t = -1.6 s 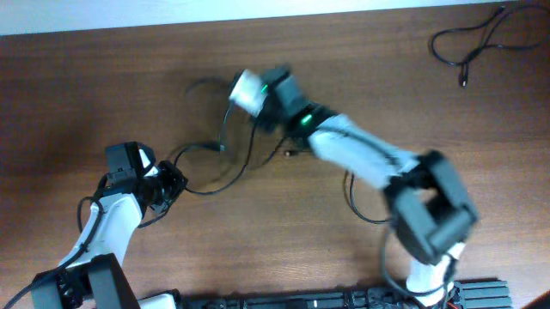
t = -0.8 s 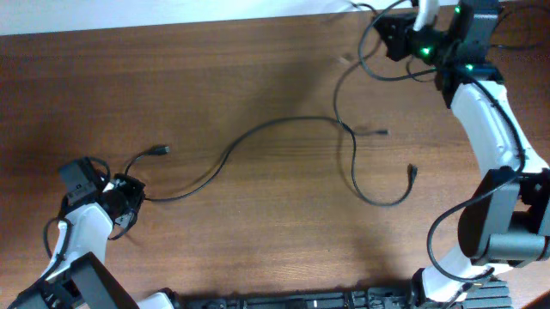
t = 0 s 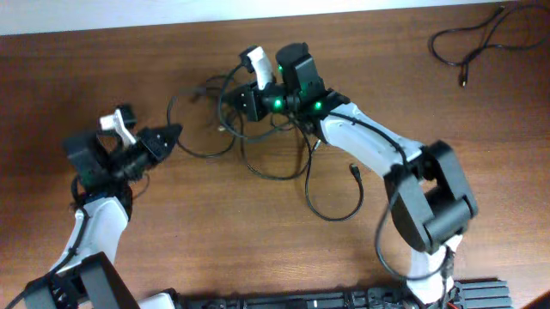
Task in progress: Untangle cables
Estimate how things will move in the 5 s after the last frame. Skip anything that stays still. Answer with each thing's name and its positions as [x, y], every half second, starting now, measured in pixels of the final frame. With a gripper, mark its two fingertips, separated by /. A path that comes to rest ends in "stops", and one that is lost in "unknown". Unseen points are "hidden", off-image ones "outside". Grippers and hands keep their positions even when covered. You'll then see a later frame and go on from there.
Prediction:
black cable with silver plug: [249, 118] [303, 107] [365, 95] [494, 110] [511, 143] [508, 140] [504, 137] [500, 136] [498, 136] [502, 130] [508, 107]
robot's left gripper: [181, 128]/[181, 128] [195, 159]/[195, 159] [170, 183]/[170, 183] [166, 184]/[166, 184] [166, 185]/[166, 185] stops
robot's right gripper: [226, 97]/[226, 97] [285, 8]/[285, 8] [367, 53]/[367, 53] outside [530, 89]/[537, 93] [494, 110]/[524, 137] [467, 159]/[476, 186] [470, 150]/[487, 186] [474, 180]/[480, 195] [503, 172]/[503, 172] outside

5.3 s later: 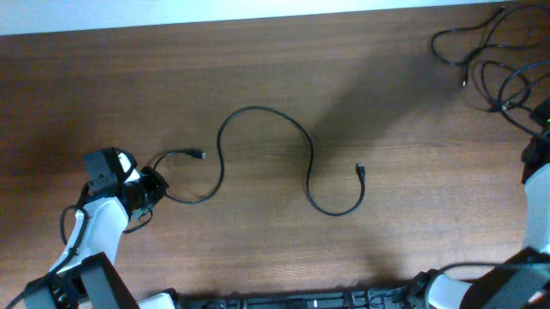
thick black cable: [272, 160] [272, 160] [272, 160] [280, 156] [297, 150] [296, 149] [291, 148] [285, 149] [279, 150] stops
black cable with silver plug: [512, 93] [506, 98] [504, 100] [505, 101] [500, 107] stops
robot's left gripper: [163, 187]/[164, 186] [163, 188]/[164, 186] [162, 188]/[164, 186] [183, 177]/[183, 176] [238, 154]/[241, 153] [245, 155]/[246, 155] [246, 154]/[246, 154] [241, 161]/[241, 161] stops
robot's right gripper: outside outside [513, 109]/outside [456, 90]/[483, 106] [337, 139]/[362, 147] [301, 161]/[315, 166] [285, 165]/[287, 165] [289, 154]/[310, 154] [277, 161]/[277, 161] [257, 181]/[258, 172] [252, 184]/[253, 178]

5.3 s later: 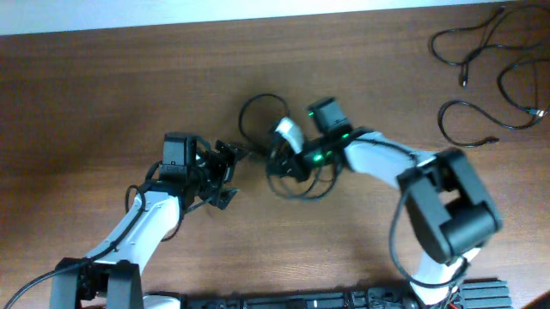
thick black cable: [280, 152] [393, 160] [505, 168] [531, 166] [529, 169] [529, 175] [529, 191] [529, 187] [526, 180] [520, 179] [519, 176]
robot's left gripper: [236, 188]/[247, 153] [211, 176]/[228, 148] [207, 177]/[226, 149] [208, 183]/[226, 154] stops
robot's right gripper: [270, 168]/[270, 168] [406, 106]/[407, 106] outside outside [542, 152]/outside [518, 142]/[548, 172] outside [540, 186]/outside [515, 200]/[522, 212] [504, 172]/[504, 172] [495, 133]/[511, 163]

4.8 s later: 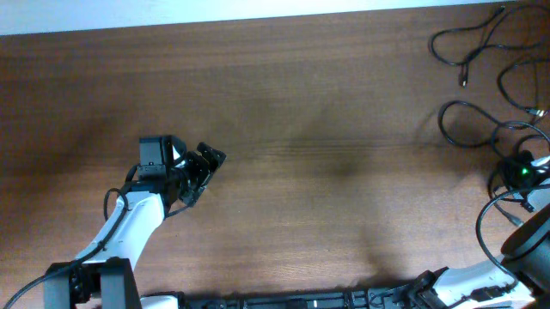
robot's left gripper: [204, 184]/[224, 156] [204, 184]/[224, 155] [204, 184]/[224, 155] [204, 184]/[224, 155] [204, 184]/[224, 155] [204, 184]/[224, 155] [204, 184]/[224, 155] [204, 184]/[224, 155] [204, 184]/[224, 156] [204, 184]/[224, 156] [152, 199]/[176, 171]
robot's right gripper: [505, 161]/[508, 168] [487, 96]/[512, 119] [399, 126]/[442, 121] [412, 174]/[462, 163] [440, 160]/[493, 163] [413, 157]/[458, 160] [411, 162]/[452, 169] [411, 162]/[452, 169] [404, 165]/[452, 165] stops

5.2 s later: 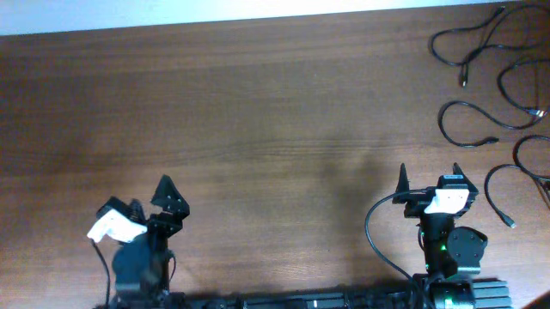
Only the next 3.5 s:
robot's left gripper: [137, 198]/[165, 176] [143, 185]/[188, 180] [147, 182]/[194, 182] stops

